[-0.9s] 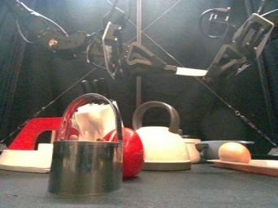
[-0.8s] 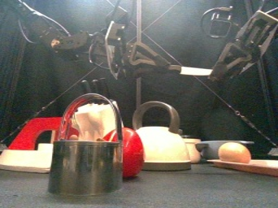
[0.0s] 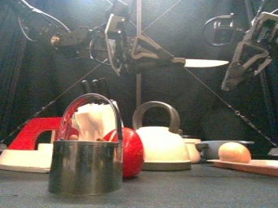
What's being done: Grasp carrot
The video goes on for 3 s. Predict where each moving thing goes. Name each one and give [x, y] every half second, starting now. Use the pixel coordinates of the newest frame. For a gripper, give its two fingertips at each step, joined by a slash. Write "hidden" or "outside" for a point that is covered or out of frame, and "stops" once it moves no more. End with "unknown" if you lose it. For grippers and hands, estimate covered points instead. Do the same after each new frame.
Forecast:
knife with white blade and black handle: [191, 63] [174, 60] [157, 58] [150, 53] [147, 50] stops
left gripper: [175, 59]/[172, 63] [158, 57]/[156, 61] [142, 55]/[140, 59] [134, 50]/[133, 54] [130, 47]/[129, 51] stops

